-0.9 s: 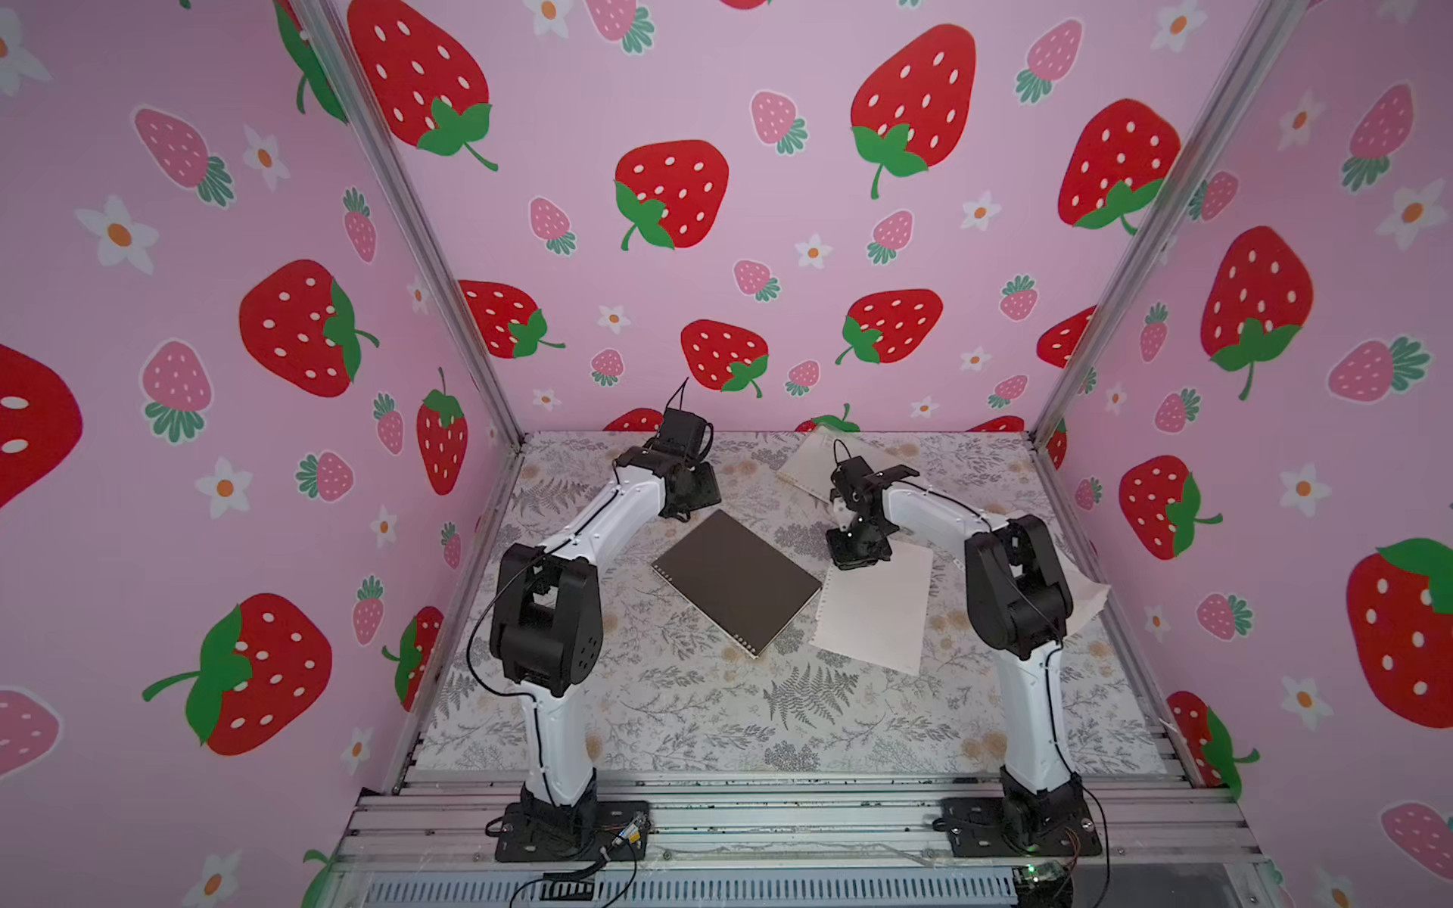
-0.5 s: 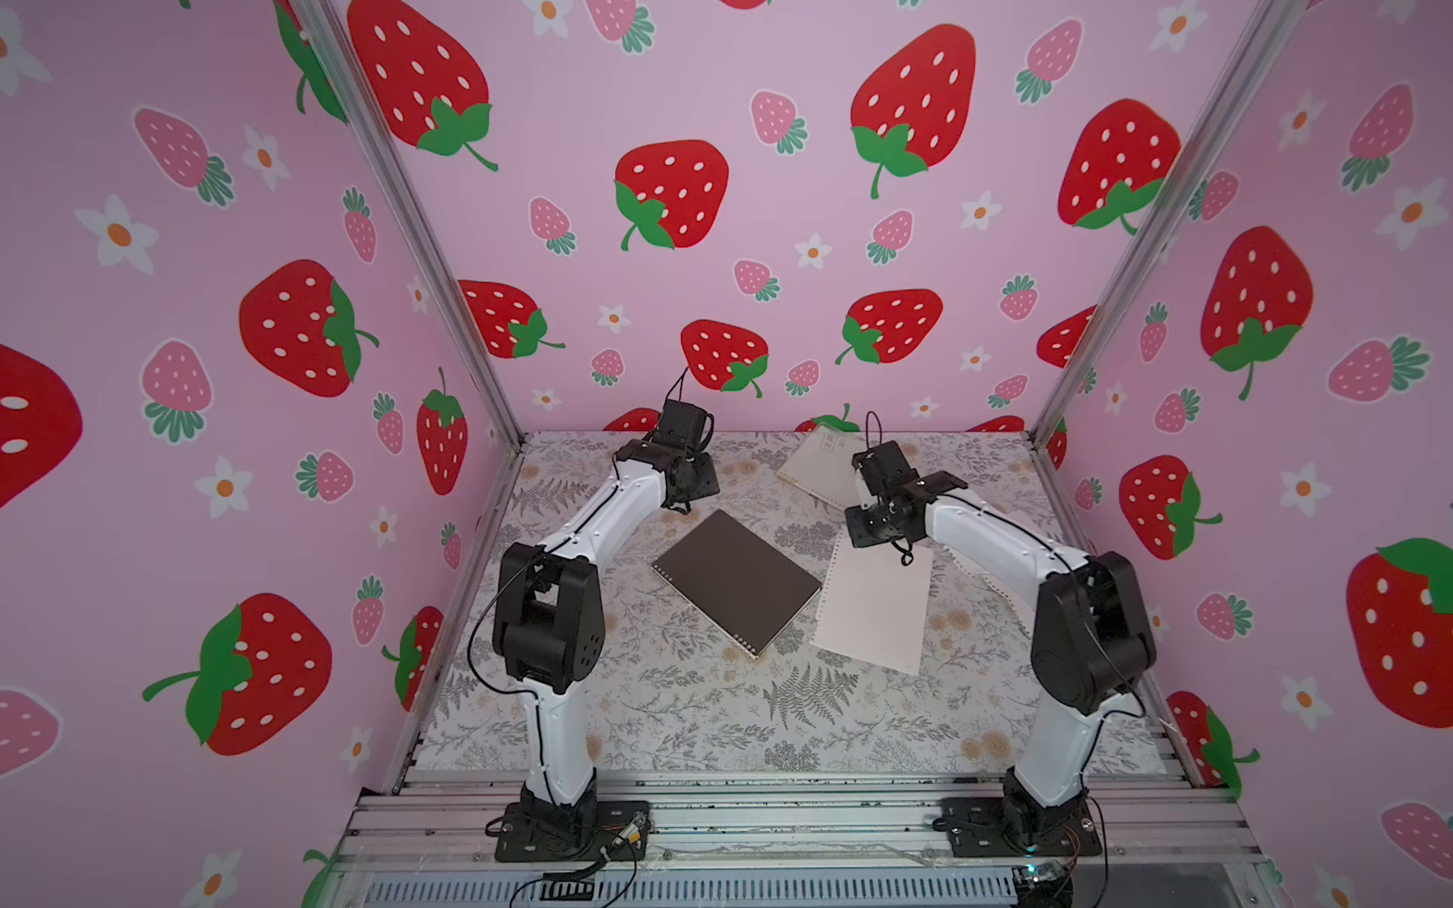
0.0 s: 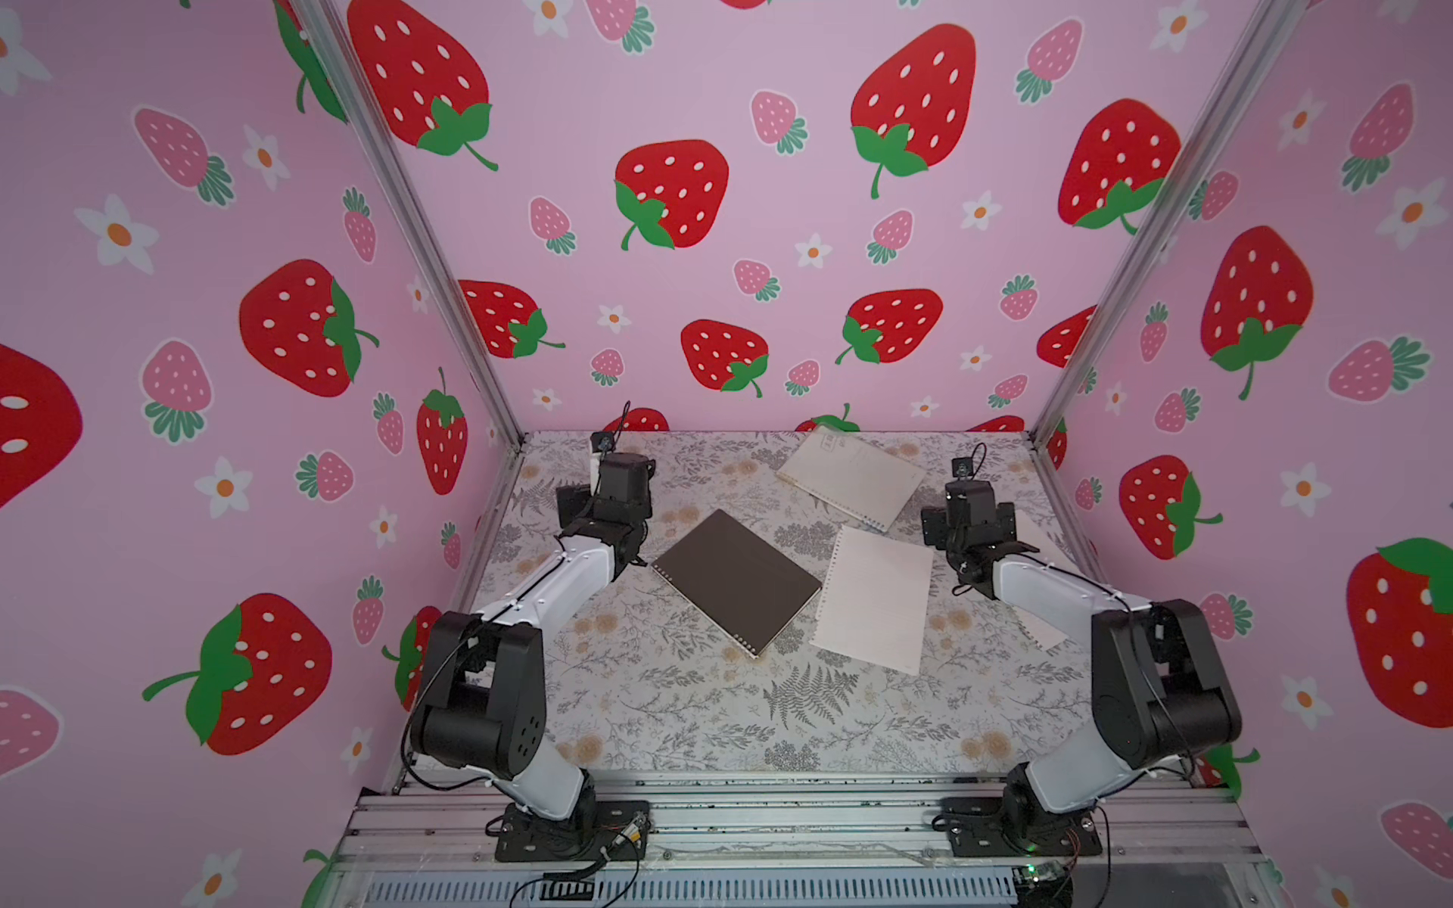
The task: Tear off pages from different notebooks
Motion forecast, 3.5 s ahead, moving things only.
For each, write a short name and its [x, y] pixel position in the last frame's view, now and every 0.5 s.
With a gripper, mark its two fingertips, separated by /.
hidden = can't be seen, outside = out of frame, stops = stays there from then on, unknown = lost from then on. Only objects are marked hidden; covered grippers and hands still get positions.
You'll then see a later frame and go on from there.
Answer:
robot's left gripper: [567, 495]/[623, 486] [526, 543]/[580, 530] [538, 570]/[593, 557] [550, 563]/[604, 553] [551, 563]/[606, 554] [558, 561]/[612, 552] stops
robot's right gripper: [943, 520]/[1000, 517] [957, 519]/[1012, 516] [970, 541]/[1027, 547] [952, 564]/[1007, 563] [949, 558]/[1003, 558] [932, 564]/[982, 562] [935, 558]/[986, 558] [945, 551]/[996, 555]

